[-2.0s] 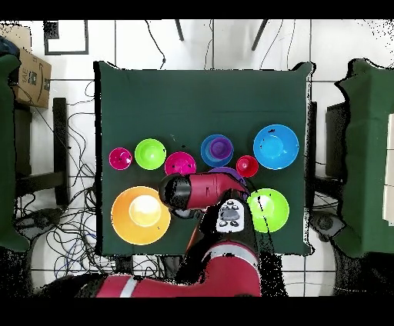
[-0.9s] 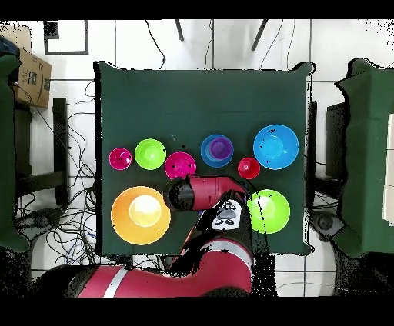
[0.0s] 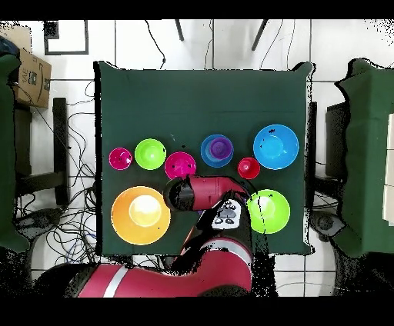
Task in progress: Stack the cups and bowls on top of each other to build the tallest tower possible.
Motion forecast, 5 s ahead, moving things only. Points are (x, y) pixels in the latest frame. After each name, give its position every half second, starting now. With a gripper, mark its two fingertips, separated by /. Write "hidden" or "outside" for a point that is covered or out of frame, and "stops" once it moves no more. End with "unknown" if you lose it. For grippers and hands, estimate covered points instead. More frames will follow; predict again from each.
purple bowl: (224, 200) (227, 199) (228, 198) (227, 199) (222, 198) (216, 195) (209, 190) (208, 190) hidden (208, 190) (208, 190)
large magenta cup: (180, 167) (180, 167) (180, 167) (180, 167) (180, 167) (179, 165) (176, 160) stops
gripper: (202, 180)/(210, 183) (207, 183)/(207, 183) (207, 183)/(207, 183) (209, 185)/(209, 185) (212, 197)/(212, 197) (213, 198)/(213, 198) (213, 192)/(213, 192) (210, 185)/(210, 185) (209, 181)/(209, 181) (206, 180)/(206, 180) (198, 178)/(208, 185)

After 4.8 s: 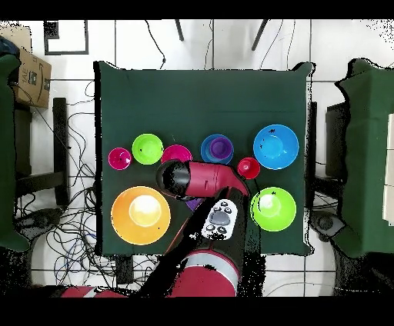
purple bowl: (208, 190) (208, 190) (208, 191) (208, 191) (207, 191) (208, 192) (209, 194) (210, 196) (213, 200) (213, 207) (214, 216)
large magenta cup: (177, 160) (177, 160) (177, 160) (177, 160) (177, 160) (183, 162) (186, 162) stops
gripper: (204, 181)/(205, 182) (197, 177)/(207, 184) (196, 175)/(204, 182) (196, 168)/(204, 176) (194, 166)/(202, 175) (194, 172)/(202, 180) (194, 176)/(202, 184) (195, 180)/(201, 186) (199, 185)/(200, 185) (200, 190)/(200, 190) (201, 201)/(201, 201)

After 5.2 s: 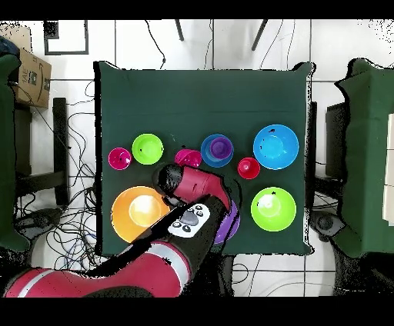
purple bowl: (214, 218) (218, 213) (221, 207) (219, 203) (221, 190) (225, 186) (226, 186) (226, 182) (227, 174) (230, 165) (229, 158)
gripper: (202, 200)/(202, 200) (206, 193)/(206, 193) (208, 188)/(208, 188) (205, 183)/(205, 183) (204, 171)/(204, 171) (210, 166)/(210, 166) (213, 168)/(213, 168) (212, 166)/(212, 166) (213, 159)/(213, 159) (216, 149)/(216, 149) (215, 141)/(215, 141)

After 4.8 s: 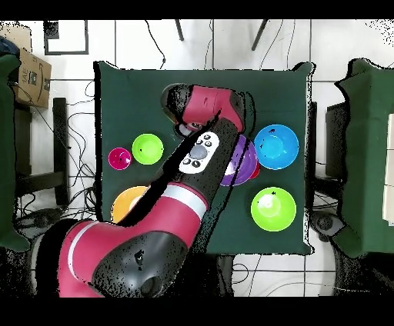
purple bowl: (230, 159) (227, 154) (227, 154) (227, 154) (226, 154) (225, 154) (223, 154) stops
gripper: (217, 143)/(217, 143) (213, 139)/(213, 139) (213, 139)/(213, 139) (213, 139)/(213, 139) (212, 139)/(212, 139) (210, 138)/(210, 138) (209, 138)/(209, 138) (209, 138)/(209, 138) (204, 136)/(212, 142) stops

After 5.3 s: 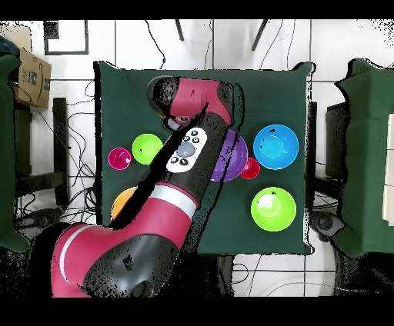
purple bowl: (221, 155) (221, 155) (221, 155) (221, 155) (221, 155) (221, 155) (221, 155) (221, 155) (220, 155) (218, 157) (209, 172)
gripper: (203, 133)/(212, 140) (203, 126)/(212, 133) (204, 122)/(212, 130) (215, 119)/(223, 128) (236, 117)/(245, 125) (242, 120)/(251, 128) (243, 123)/(252, 131) (246, 128)/(254, 136) (252, 131)/(260, 139) (252, 134)/(261, 142) (249, 137)/(258, 144)

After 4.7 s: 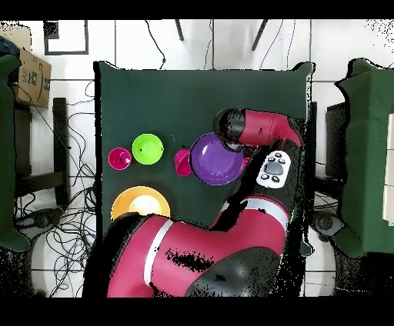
purple bowl: (216, 159) (204, 181) (200, 187) stops
large magenta cup: (188, 162) (179, 155) stops
gripper: (250, 136)/(259, 143) (250, 137)/(259, 144) (249, 137)/(258, 143) (246, 137)/(256, 143) (245, 138)/(254, 145) (234, 147)/(244, 154) (223, 150)/(233, 158) (219, 150)/(229, 158) (205, 136)/(213, 145) (204, 139)/(212, 148) (206, 143)/(213, 152)

